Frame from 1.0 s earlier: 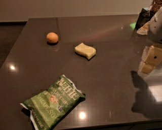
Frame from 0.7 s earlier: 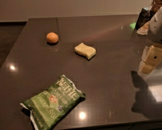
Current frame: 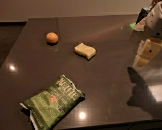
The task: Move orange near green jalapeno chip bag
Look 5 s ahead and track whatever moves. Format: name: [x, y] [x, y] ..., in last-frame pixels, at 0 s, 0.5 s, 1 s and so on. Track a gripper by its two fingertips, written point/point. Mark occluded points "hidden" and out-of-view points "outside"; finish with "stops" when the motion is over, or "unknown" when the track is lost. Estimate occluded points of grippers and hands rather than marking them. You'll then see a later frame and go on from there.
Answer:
robot gripper: [136, 69]/[134, 29] [117, 54]/[118, 21] [100, 44]/[106, 16] [88, 42]/[97, 15] [76, 39]/[89, 15] [69, 38]/[83, 16] [65, 39]/[79, 18] [62, 39]/[75, 19] [57, 40]/[71, 20] [52, 42]/[65, 23] [48, 43]/[62, 26]

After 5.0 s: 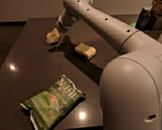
orange: [52, 38] [52, 38] [53, 38] [53, 37] [54, 37] [59, 38] [60, 41] [58, 48] [56, 54] [55, 58] [55, 63]
robot gripper: [48, 43]/[62, 26] [45, 44]/[59, 27] [46, 43]/[57, 30] [48, 42]/[55, 33] [50, 41]/[55, 34] [55, 42]/[59, 34] [57, 46]/[58, 37] [56, 53]/[55, 43] [56, 59]/[52, 49] [56, 64]/[51, 54] [55, 69]/[50, 58]

